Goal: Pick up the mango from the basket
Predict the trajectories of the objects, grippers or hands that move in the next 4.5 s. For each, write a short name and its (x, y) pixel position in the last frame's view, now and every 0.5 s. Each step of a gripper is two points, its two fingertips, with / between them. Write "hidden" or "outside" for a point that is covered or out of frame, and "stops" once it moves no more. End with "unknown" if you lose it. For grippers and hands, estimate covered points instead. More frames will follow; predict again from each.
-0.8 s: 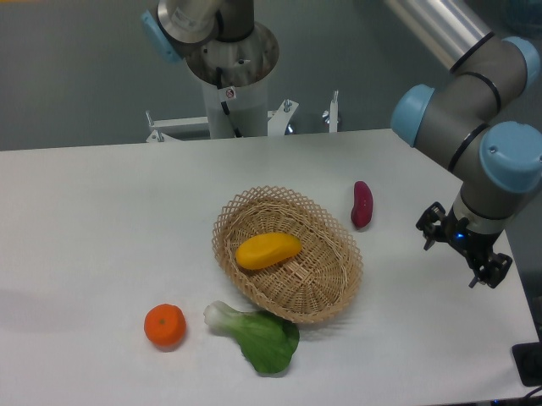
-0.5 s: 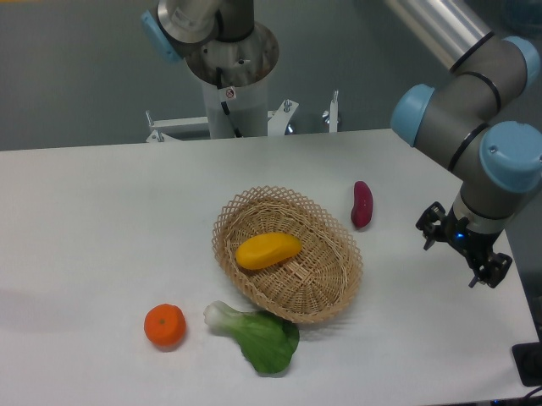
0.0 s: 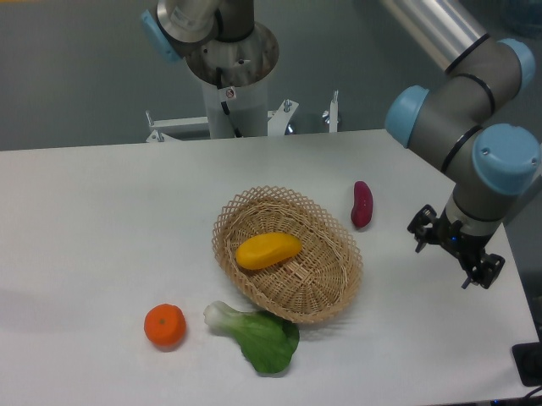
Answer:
yellow mango: (268, 250) (268, 250) (268, 250) (268, 250) (268, 250) (267, 253) (276, 256) (299, 258) (349, 268) (399, 278)
gripper: (466, 282)/(424, 248) (442, 291)/(396, 261) (368, 275)/(330, 244) (311, 255)/(283, 221) (290, 255)/(266, 222) (284, 262)/(268, 241) (286, 258)/(280, 250) (316, 258)/(308, 250) (377, 273)/(367, 265) (421, 279)/(410, 271)

